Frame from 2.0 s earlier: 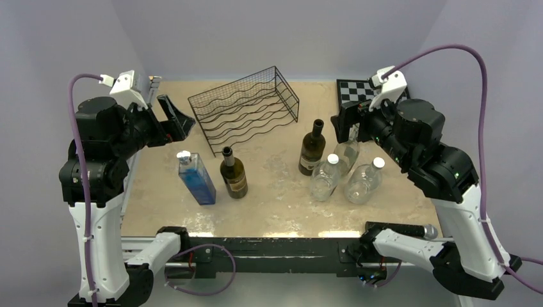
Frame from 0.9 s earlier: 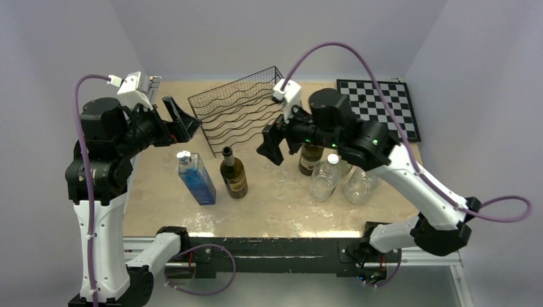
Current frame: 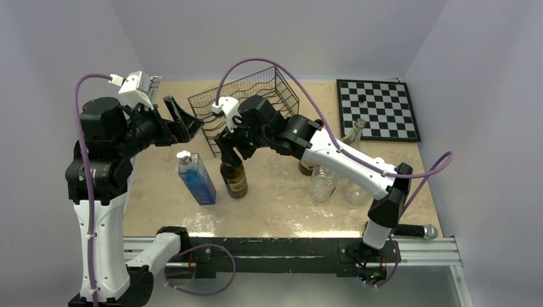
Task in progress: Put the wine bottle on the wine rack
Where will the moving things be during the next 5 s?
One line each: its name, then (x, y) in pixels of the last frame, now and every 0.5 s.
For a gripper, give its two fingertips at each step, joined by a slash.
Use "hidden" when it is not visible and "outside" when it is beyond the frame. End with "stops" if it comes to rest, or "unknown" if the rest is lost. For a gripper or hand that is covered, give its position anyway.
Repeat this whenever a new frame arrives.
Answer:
olive-green wine bottle with silver neck: (233, 176) (233, 176) (251, 164) (283, 157) (296, 178) (292, 175) (291, 161) (288, 148) (281, 135) (275, 128) (274, 128)
robot's left gripper: (177, 123)/(202, 121) (170, 122)/(197, 118) (183, 122)/(207, 124) (245, 127)/(256, 139) (293, 160)/(292, 179) (305, 171)/(297, 192) (304, 167)/(298, 190) (290, 134)/(294, 161) (280, 115)/(279, 141) (280, 112)/(275, 135) (280, 111)/(276, 135)
robot's right gripper: (223, 160)/(234, 144) (225, 155)/(228, 151) (239, 145)/(244, 139) (288, 125)/(294, 119) (305, 149)/(311, 143) (312, 138)/(317, 132) (314, 133)/(319, 127) (331, 135)/(350, 115) (319, 137)/(337, 126) (306, 155)/(320, 146) (295, 156)/(308, 146)

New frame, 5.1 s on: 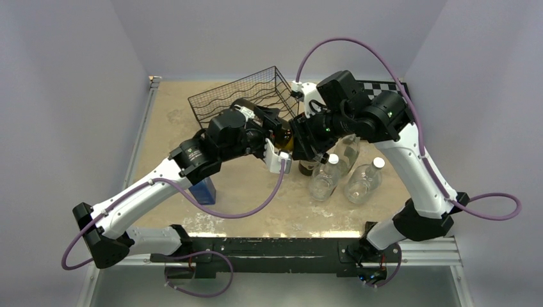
olive-green wine bottle with silver neck: (274, 128) (275, 126) (275, 117) (268, 111) (250, 158) (243, 164) (238, 159) (231, 152) (224, 143) (216, 134) (212, 131)
robot's left gripper: (280, 111)/(276, 135) (282, 112)/(278, 135) (275, 100)/(275, 128) (233, 79)/(255, 107) (165, 80)/(205, 97) (163, 97)/(200, 113) (163, 103)/(199, 118) (172, 110)/(206, 124) (183, 116)/(214, 130) (182, 123)/(212, 137) (175, 128)/(206, 140)
robot's right gripper: (294, 157)/(307, 147) (295, 162)/(301, 158) (295, 152)/(302, 148) (279, 154)/(286, 150) (269, 186)/(275, 181) (260, 190)/(266, 186) (253, 185)/(260, 181) (243, 178)/(250, 174) (227, 166)/(234, 164) (221, 158)/(227, 155) (219, 156)/(228, 153)

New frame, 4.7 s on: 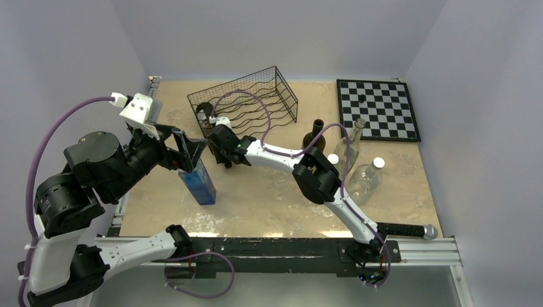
robot's left gripper: (178, 127)/(208, 139) (175, 128)/(206, 140) (174, 127)/(205, 140) (160, 114)/(194, 127) (169, 110)/(202, 124) (184, 106)/(217, 121) (178, 107)/(211, 122) (131, 97)/(167, 110) (118, 96)/(157, 106) (116, 104)/(155, 114) (119, 109)/(158, 119)
robot's right gripper: (220, 156)/(226, 154) (212, 154)/(229, 149) (212, 144)/(233, 138) (236, 117)/(258, 109) (261, 99)/(287, 92) (267, 100)/(294, 94) (259, 112)/(284, 102) (220, 152)/(229, 128) (191, 179)/(195, 153) (182, 184)/(185, 158) (184, 179)/(187, 161)

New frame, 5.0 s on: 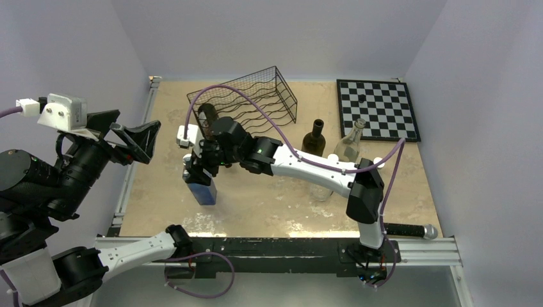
blue square glass bottle: (199, 181) (230, 176) (256, 168) (264, 172) (269, 172) (270, 167) (271, 162) (274, 159) (277, 154) (273, 150) (267, 149)
robot's left gripper: (121, 109)/(160, 119) (154, 118)/(188, 132) (192, 131)/(220, 148) (235, 155)/(251, 179) (263, 167)/(268, 195) (273, 179)/(270, 205) (279, 180)/(275, 205) (276, 174)/(275, 195) (264, 154)/(268, 176) (252, 132)/(256, 152) (251, 124)/(252, 143)
robot's right gripper: (187, 179)/(190, 161) (216, 180)/(220, 162) (247, 161)/(254, 144) (259, 163)/(264, 144) (269, 170)/(269, 148) (268, 164)/(266, 141) (270, 154)/(269, 130) (276, 149)/(278, 125) (284, 160)/(289, 124) (300, 137)/(311, 100) (277, 160)/(295, 142)

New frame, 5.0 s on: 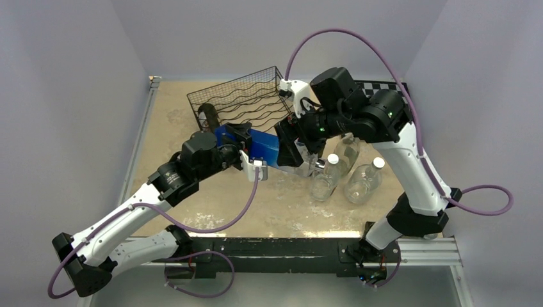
blue square glass bottle: (266, 148) (264, 146) (264, 145) (263, 144) (261, 144) (264, 137) (261, 155) (259, 161) (257, 159) (249, 151) (242, 139)
robot's left gripper: (251, 124)/(252, 142) (250, 119)/(251, 137) (250, 119)/(251, 136) (249, 118)/(250, 135) (239, 110)/(247, 137) (217, 115)/(235, 142) (196, 125)/(225, 143) (196, 133)/(225, 148) (197, 139)/(225, 153) (193, 147)/(220, 161) (190, 150)/(217, 163)
robot's right gripper: (278, 162)/(297, 145) (280, 170)/(298, 155) (279, 168)/(292, 157) (279, 165)/(292, 153) (278, 160)/(292, 148) (278, 150)/(293, 138) (273, 181)/(285, 168) (268, 177)/(282, 167) (264, 176)/(278, 167) (253, 168)/(268, 160) (242, 158)/(256, 152)

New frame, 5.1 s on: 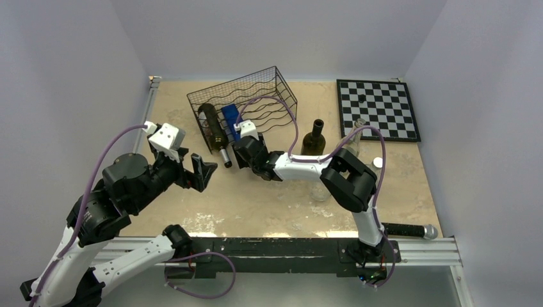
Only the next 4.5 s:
dark wine bottle with black neck: (312, 150) (312, 150) (312, 150) (312, 150) (312, 150) (312, 150) (312, 150) (312, 150) (311, 150) (293, 147)
robot's left gripper: (190, 149)/(217, 163) (194, 150)/(221, 163) (195, 150)/(222, 163) (194, 150)/(221, 163) (192, 148)/(218, 162) (200, 141)/(226, 157) (211, 137)/(236, 154) (211, 140)/(236, 157) (215, 141)/(239, 159) (236, 152)/(255, 171)
robot's right gripper: (242, 155)/(256, 149) (241, 147)/(255, 142) (235, 145)/(249, 140) (232, 137)/(252, 132) (231, 120)/(256, 113) (294, 99)/(323, 93) (308, 125)/(330, 120) (307, 133)/(322, 129) (313, 134)/(321, 132) (297, 127)/(305, 124)

